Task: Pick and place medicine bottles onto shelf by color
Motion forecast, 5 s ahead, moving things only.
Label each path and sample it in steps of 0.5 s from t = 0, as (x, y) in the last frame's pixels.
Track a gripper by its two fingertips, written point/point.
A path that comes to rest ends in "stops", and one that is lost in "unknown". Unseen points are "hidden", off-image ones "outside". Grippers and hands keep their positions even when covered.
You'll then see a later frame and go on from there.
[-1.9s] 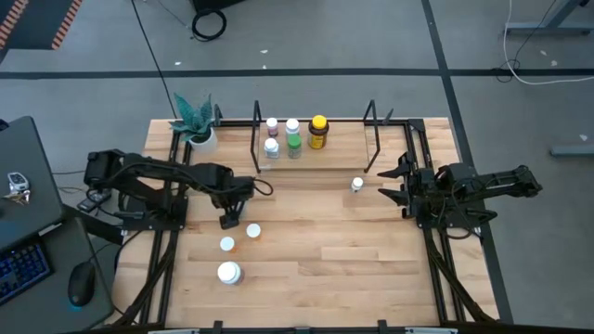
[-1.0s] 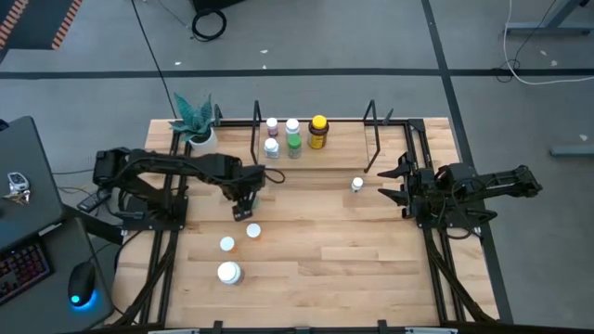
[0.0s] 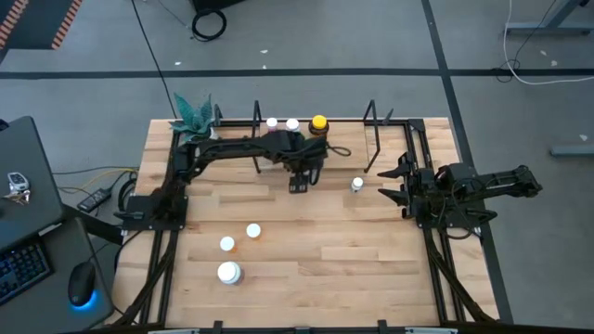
gray bottle with white cap: (310, 172) (317, 163) (319, 158) (319, 157) stops
robot's left gripper: (302, 163)/(303, 179) (310, 149)/(312, 164) (311, 149)/(312, 165) (311, 148)/(313, 164) (310, 147)/(311, 162) (309, 145)/(309, 160) (308, 142)/(309, 157) (312, 149)/(311, 165) (307, 146)/(306, 162) (308, 145)/(307, 163) (308, 144)/(309, 159)

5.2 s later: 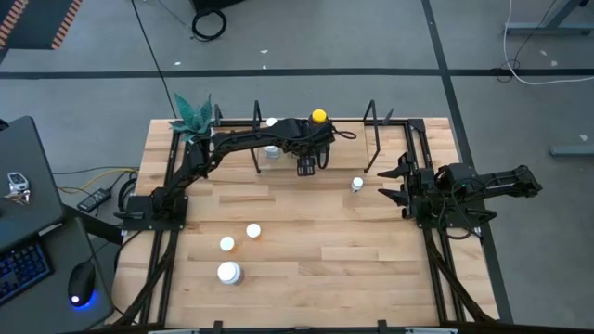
robot's left gripper: (307, 145)/(309, 159) (306, 140)/(307, 151) (305, 151)/(306, 157) (285, 203)/(284, 209) (284, 208)/(283, 213) (267, 212)/(267, 216) (233, 221)/(234, 230) (204, 250)/(210, 267) (212, 270)/(223, 291) (222, 265)/(234, 284) (223, 266)/(234, 282)

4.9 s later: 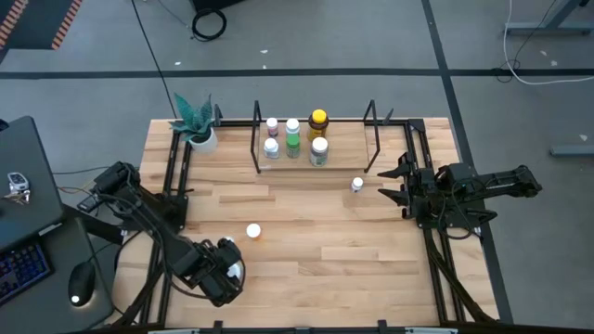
large white bottle with purple label: (232, 272) (233, 271) (246, 262) (264, 252) (278, 227) (305, 197) (320, 183) (317, 191) (313, 193) (309, 194) (308, 195)
robot's left gripper: (223, 265)/(235, 282) (225, 266)/(234, 280) (238, 257)/(245, 271) (258, 241)/(262, 256) (273, 216)/(275, 230) (302, 184)/(302, 199) (318, 171)/(317, 186) (317, 180)/(314, 194) (314, 182)/(309, 196) (310, 184)/(304, 198) (312, 185)/(305, 200)
robot's right gripper: (378, 189)/(377, 175) (378, 189)/(377, 175) (378, 189)/(377, 175) (378, 189)/(377, 175) (378, 189)/(377, 175) (378, 189)/(377, 175) (378, 189)/(377, 174) (378, 189)/(377, 174) (385, 179)/(384, 164) (359, 179)/(361, 166) (355, 183)/(357, 170)

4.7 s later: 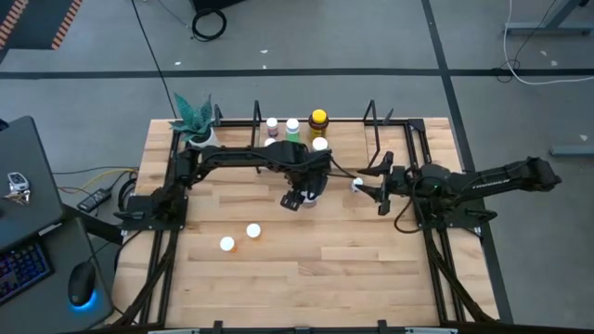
large white bottle with purple label: (308, 195) (308, 195) (308, 195) (308, 195) (308, 195) (308, 195) (308, 195) (311, 194) (312, 195) (315, 194) (323, 189)
robot's left gripper: (310, 185)/(303, 199) (311, 183)/(303, 202) (307, 170)/(302, 192) (291, 158)/(288, 177) (272, 158)/(270, 175) (254, 169)/(255, 182) (247, 174)/(248, 186) (240, 175)/(242, 186) stops
robot's right gripper: (355, 184)/(356, 171) (354, 186)/(355, 173) (341, 191)/(344, 173) (324, 190)/(327, 170) (315, 190)/(317, 171) (303, 188)/(304, 169) (302, 195)/(302, 176) (305, 202)/(305, 182) (308, 204)/(306, 185) (311, 199)/(310, 184) (320, 191)/(320, 176)

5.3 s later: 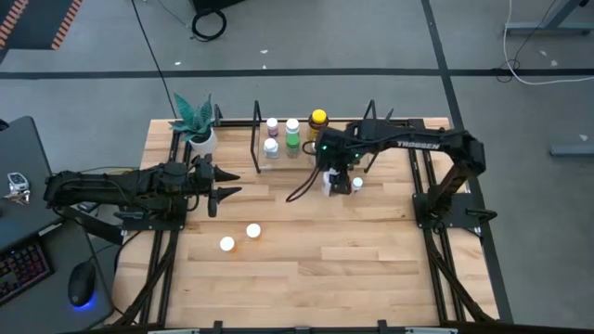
large white bottle with purple label: (331, 183) (342, 153) (342, 137) (340, 126) stops
robot's right gripper: (330, 183)/(331, 168) (341, 154)/(345, 140) (341, 132)/(346, 119) (335, 122)/(340, 110) (335, 122)/(340, 110) (335, 124)/(342, 109) (335, 115)/(342, 98) (322, 131)/(328, 112) (295, 166)/(296, 144) (272, 183)/(273, 162) (254, 204)/(254, 183)

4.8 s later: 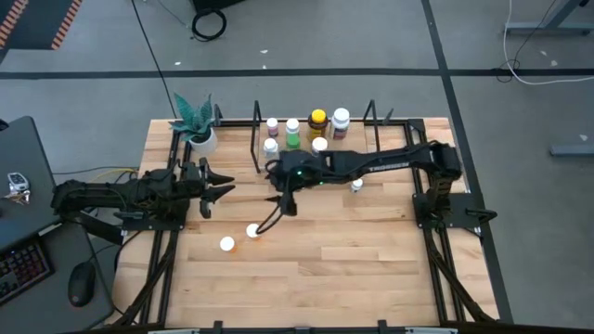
robot's right gripper: (266, 199)/(266, 178) (252, 210)/(252, 188) (253, 223)/(251, 202) (256, 234)/(254, 212) (251, 241)/(247, 220) (250, 244)/(245, 220) (253, 242)/(248, 220) stops

